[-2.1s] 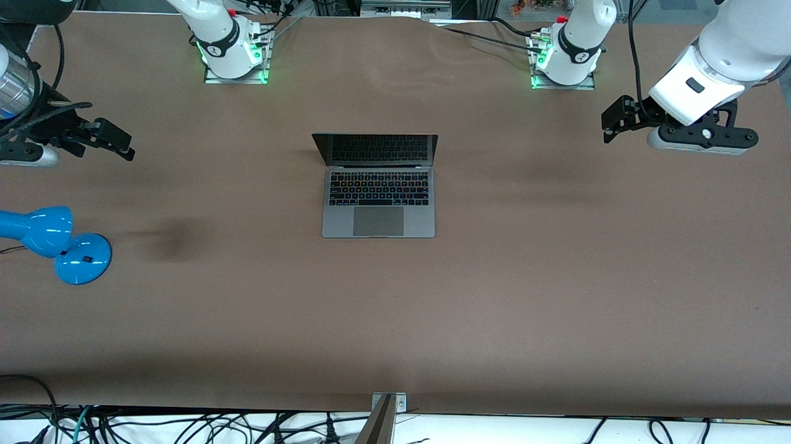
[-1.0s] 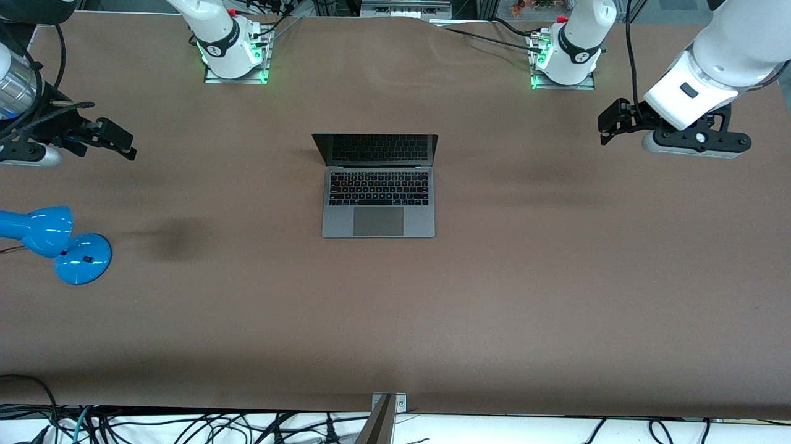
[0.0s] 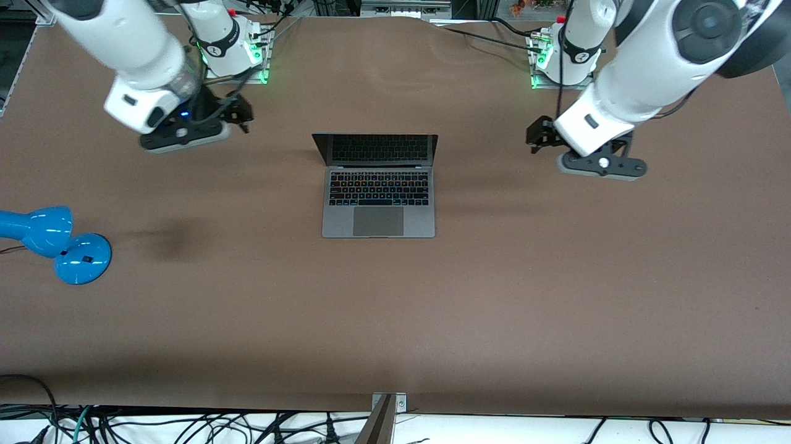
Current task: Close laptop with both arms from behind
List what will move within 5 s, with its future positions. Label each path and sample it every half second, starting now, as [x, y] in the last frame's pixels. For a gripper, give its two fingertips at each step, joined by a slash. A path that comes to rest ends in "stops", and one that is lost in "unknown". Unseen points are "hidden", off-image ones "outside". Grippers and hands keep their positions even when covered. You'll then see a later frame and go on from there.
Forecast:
grey laptop: [377, 185] [377, 185] [377, 185] [377, 185] [377, 185] [377, 185] [377, 187] [377, 194] [378, 199] stops
robot's left gripper: [535, 149]/[581, 155] [487, 160]/[531, 158] [444, 146]/[485, 145] [415, 119]/[449, 118] [421, 110]/[426, 109] [422, 109]/[423, 109] [423, 115]/[423, 115] [425, 130]/[425, 130] [424, 148]/[425, 148] [426, 159]/[426, 159] [425, 173]/[425, 173]
robot's right gripper: [198, 140]/[243, 131] [280, 125]/[305, 122] [292, 125]/[315, 122] [314, 119]/[318, 119] [324, 114]/[324, 114] [325, 121]/[326, 121] [324, 134]/[324, 134] [316, 148]/[316, 148] [318, 160]/[319, 160] [318, 174]/[318, 174] [322, 189]/[323, 189]

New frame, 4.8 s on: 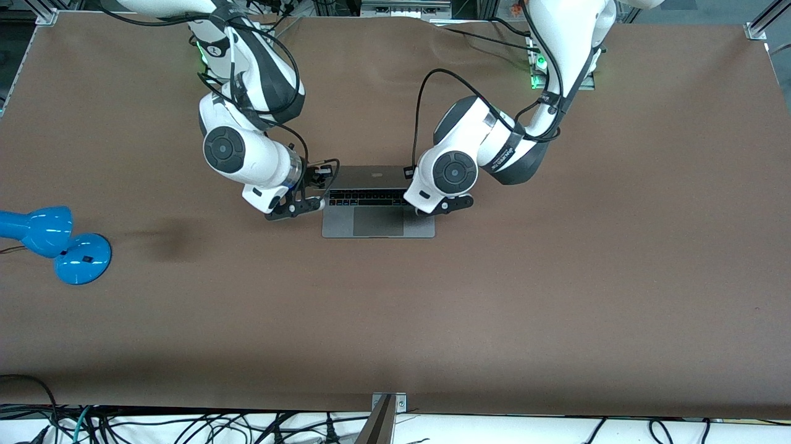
robot's left gripper: [426, 167]/[426, 167] [425, 182]/[426, 182] [427, 199]/[427, 199] [428, 208]/[428, 208] [428, 212]/[428, 212] [426, 214]/[427, 214] [424, 215]/[425, 215] [418, 222]/[435, 218] [420, 229]/[452, 219] [444, 221]/[479, 210] [477, 198]/[518, 188]
robot's right gripper: [321, 183]/[321, 183] [323, 197]/[323, 197] [327, 209]/[327, 209] [324, 218]/[325, 218] [329, 230]/[329, 230] [327, 232]/[327, 232] [329, 233]/[329, 233] [328, 237]/[335, 235] [299, 231]/[329, 222] [218, 193]/[256, 186] [159, 165]/[202, 163]

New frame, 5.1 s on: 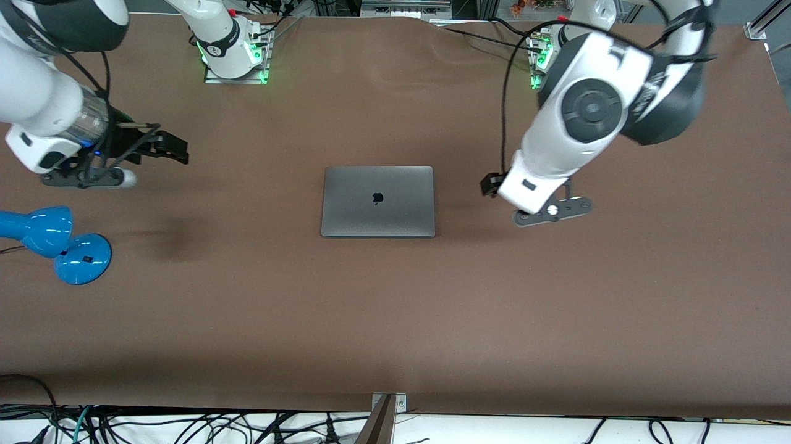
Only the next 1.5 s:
robot's left gripper: [493, 193]/[535, 185] [575, 178]/[622, 172] [608, 148]/[655, 146] [615, 130]/[663, 132]
robot's right gripper: [141, 160]/[185, 160] [92, 148]/[135, 154] [78, 142]/[125, 149] [80, 142]/[126, 149]

